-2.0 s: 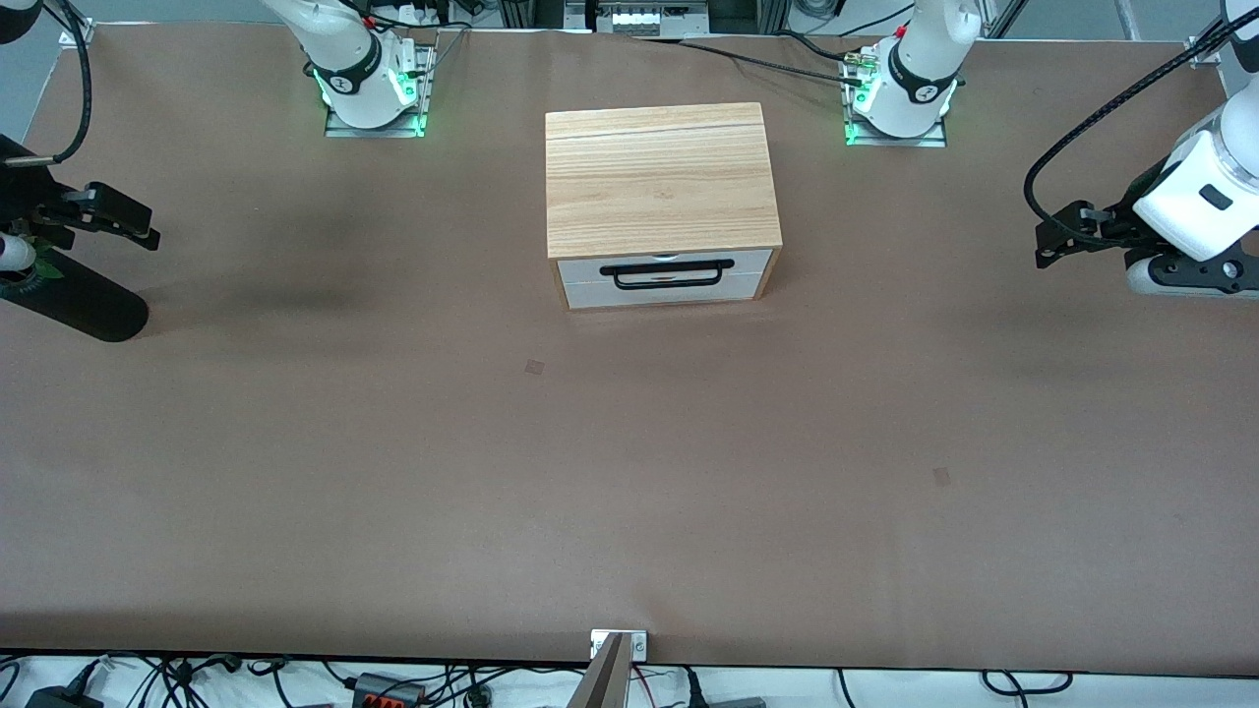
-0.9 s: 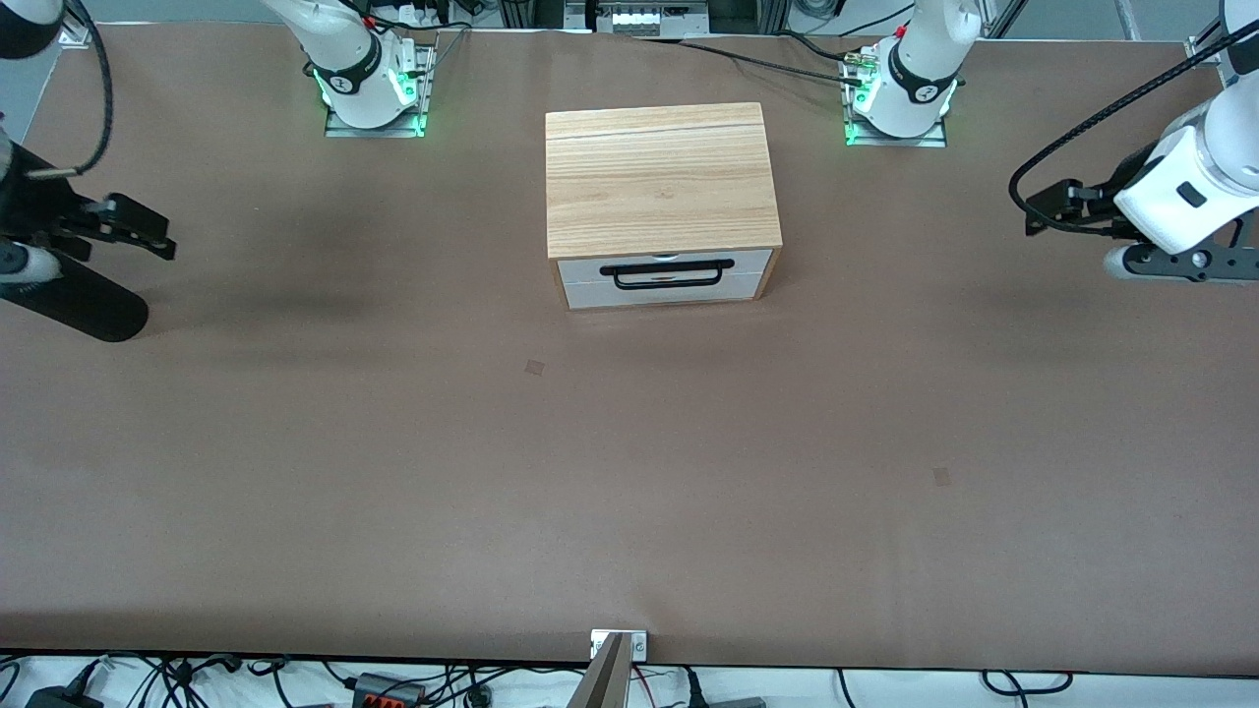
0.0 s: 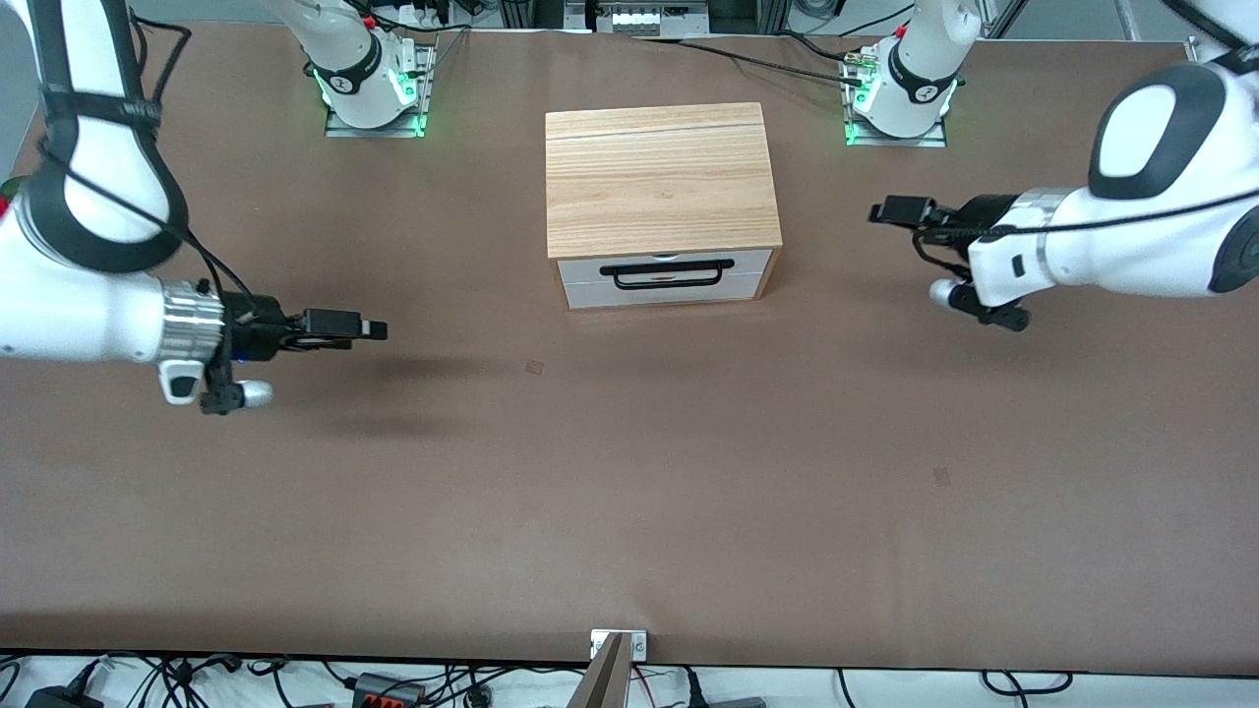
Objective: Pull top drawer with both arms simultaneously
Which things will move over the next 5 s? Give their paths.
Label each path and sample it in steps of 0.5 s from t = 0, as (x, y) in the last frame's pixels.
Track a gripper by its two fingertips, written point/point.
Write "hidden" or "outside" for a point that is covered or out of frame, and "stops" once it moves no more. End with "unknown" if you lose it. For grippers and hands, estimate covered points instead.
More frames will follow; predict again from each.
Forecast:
wooden drawer with white front and black handle: (663, 210) (663, 210) (663, 210) (663, 210) (663, 210) (663, 210) (663, 210) (662, 213) (661, 233) (661, 261) (661, 272)
robot's left gripper: (873, 213)/(921, 234) (803, 245)/(825, 274) (759, 265)/(764, 294) (730, 261)/(729, 290) (715, 262)/(713, 286) (707, 270)/(706, 278) (706, 272)/(706, 277) (706, 274)/(705, 279) (703, 299)/(703, 304) (707, 332)/(707, 336) (709, 348)/(708, 353)
robot's right gripper: (349, 341)/(383, 331) (449, 346)/(463, 318) (543, 322)/(550, 292) (590, 309)/(593, 281) (615, 300)/(616, 276) (626, 288)/(627, 275) (625, 279)/(625, 273) (624, 281)/(624, 275) (620, 305)/(620, 300) (623, 341)/(624, 335) (618, 370)/(619, 363)

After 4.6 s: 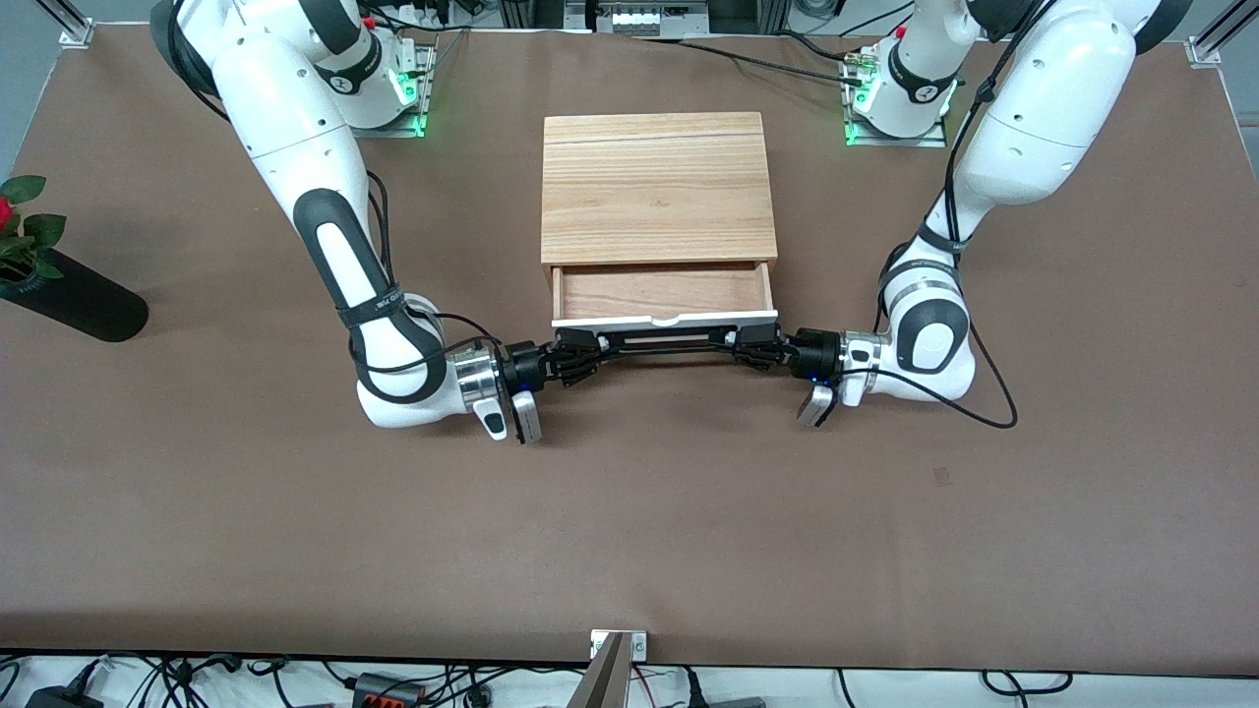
robot's left gripper: (708, 340)/(707, 344) (712, 348)/(711, 356) (726, 348)/(723, 366) (763, 352)/(775, 371) (827, 360)/(868, 377) (937, 348)/(1001, 365) (1017, 302)/(1101, 318) (1030, 291)/(1114, 299) (1035, 258)/(1112, 262) stops
robot's right gripper: (623, 348)/(624, 342) (616, 375)/(616, 366) (594, 398)/(595, 373) (531, 439)/(536, 428) (440, 467)/(457, 476) (287, 471)/(312, 488) (160, 442)/(192, 463) (70, 367)/(138, 380) (93, 298)/(164, 306) (105, 270)/(176, 278) (104, 260)/(174, 272)

